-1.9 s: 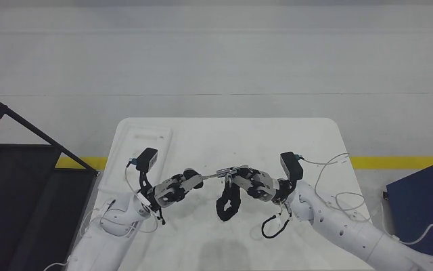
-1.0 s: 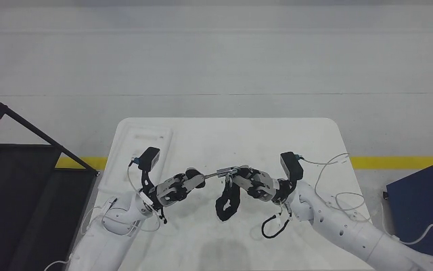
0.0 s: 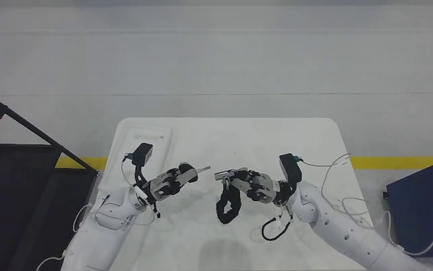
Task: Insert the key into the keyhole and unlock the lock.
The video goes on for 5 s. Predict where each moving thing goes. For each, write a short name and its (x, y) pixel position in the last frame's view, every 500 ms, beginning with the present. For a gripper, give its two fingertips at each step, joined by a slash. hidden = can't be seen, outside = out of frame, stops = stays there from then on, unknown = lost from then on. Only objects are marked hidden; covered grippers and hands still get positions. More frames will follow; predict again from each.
silver key: (200, 171) (194, 170) (194, 178) (194, 181) (194, 183) (195, 184) (197, 184) stops
robot's left gripper: (197, 169)/(197, 170) (192, 169)/(191, 169) (190, 176)/(190, 177) (190, 183)/(190, 183) (190, 183)/(190, 183) (192, 182)/(192, 183) (194, 182)/(194, 183) stops

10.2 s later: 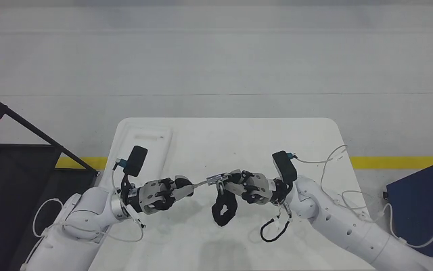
silver key: (196, 185) (198, 186) (199, 186) (200, 187) (200, 189) (201, 187) (202, 185) (200, 182) (197, 168) (193, 161) (196, 153)
metal lock with black chain loop: (223, 199) (224, 199) (224, 200) (225, 200) (225, 200) (223, 200) (220, 202) (219, 200) (221, 188) (219, 182) (218, 178)
robot's left gripper: (195, 186)/(195, 186) (196, 188)/(196, 188) (198, 187)/(198, 188) (198, 187)/(198, 187) (199, 190)/(199, 191) (201, 188)/(201, 188) (202, 185)/(202, 185) (199, 174)/(201, 200) (184, 160)/(176, 213) (172, 143)/(164, 178) (171, 142)/(162, 175)
robot's right gripper: (223, 182)/(223, 181) (223, 182)/(223, 181) (223, 182)/(223, 181) (223, 182)/(223, 181) (223, 182)/(223, 181) (223, 182)/(223, 181) (216, 186)/(215, 185) (217, 183)/(217, 182) (227, 165)/(226, 164) (216, 159)/(216, 159) (216, 159)/(216, 158)

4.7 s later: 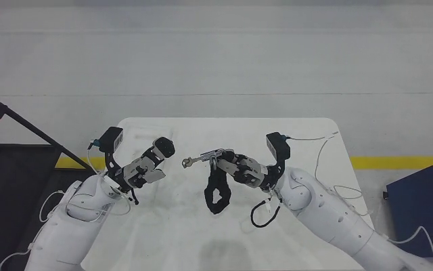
silver key: (192, 161) (199, 148) (199, 148) (196, 152) stops
robot's left gripper: (171, 142)/(162, 175) (171, 142)/(162, 175) (171, 142)/(162, 175) (190, 154)/(182, 173) (191, 157)/(183, 172) (191, 157)/(183, 170) (176, 166)/(165, 133) (180, 194)/(166, 153) (188, 183)/(181, 146) (193, 179)/(188, 145) (193, 179)/(188, 145)
robot's right gripper: (216, 159)/(216, 158) (222, 150)/(222, 150) (218, 153)/(218, 152) stops

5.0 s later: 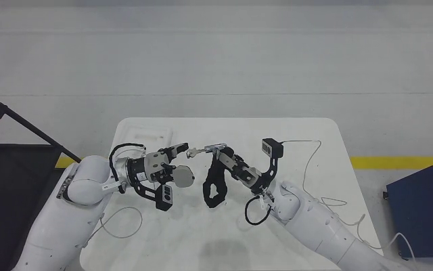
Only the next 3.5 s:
robot's left gripper: (193, 179)/(188, 145) (204, 177)/(198, 146) (199, 179)/(194, 146) (198, 166)/(195, 151) (194, 178)/(188, 145) (196, 172)/(189, 142) (200, 159)/(197, 150) (196, 158)/(196, 158)

